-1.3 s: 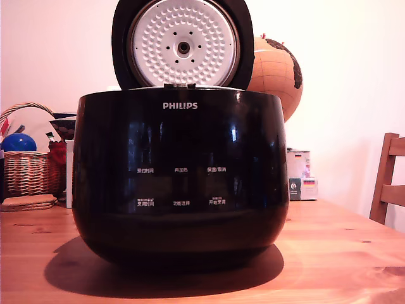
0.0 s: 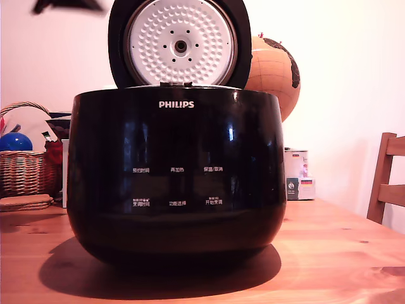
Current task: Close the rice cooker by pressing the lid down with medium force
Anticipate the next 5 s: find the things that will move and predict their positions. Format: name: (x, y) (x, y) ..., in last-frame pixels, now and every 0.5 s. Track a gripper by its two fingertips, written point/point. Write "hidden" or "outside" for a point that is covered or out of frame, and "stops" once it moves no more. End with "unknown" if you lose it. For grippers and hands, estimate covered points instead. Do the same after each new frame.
black rice cooker lid: (180, 39) (179, 39) (179, 39) (180, 39) (181, 38) (181, 39) (181, 40) (182, 43) (182, 49) (182, 55) (182, 63)
black robot gripper: (105, 11)/(101, 10) (125, 12)/(121, 12) (145, 13)/(141, 13) (153, 11)/(149, 11) outside outside outside (165, 10)/(159, 11) (163, 20)/(156, 21) (160, 30)/(152, 31) (156, 44)/(148, 45)

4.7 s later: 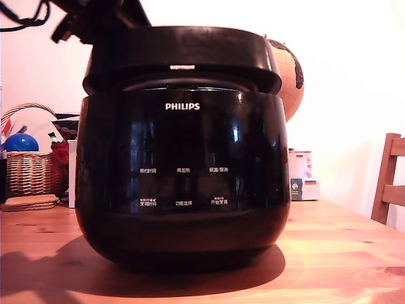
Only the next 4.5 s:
black rice cooker lid: (182, 59) (182, 65) (183, 67) stops
black robot gripper: (157, 37)/(149, 38) (159, 46)/(151, 47) (170, 51)/(163, 51) (188, 52)/(181, 53) (179, 53)/(171, 54) (166, 53)/(159, 53) (165, 51)/(158, 51) outside outside outside

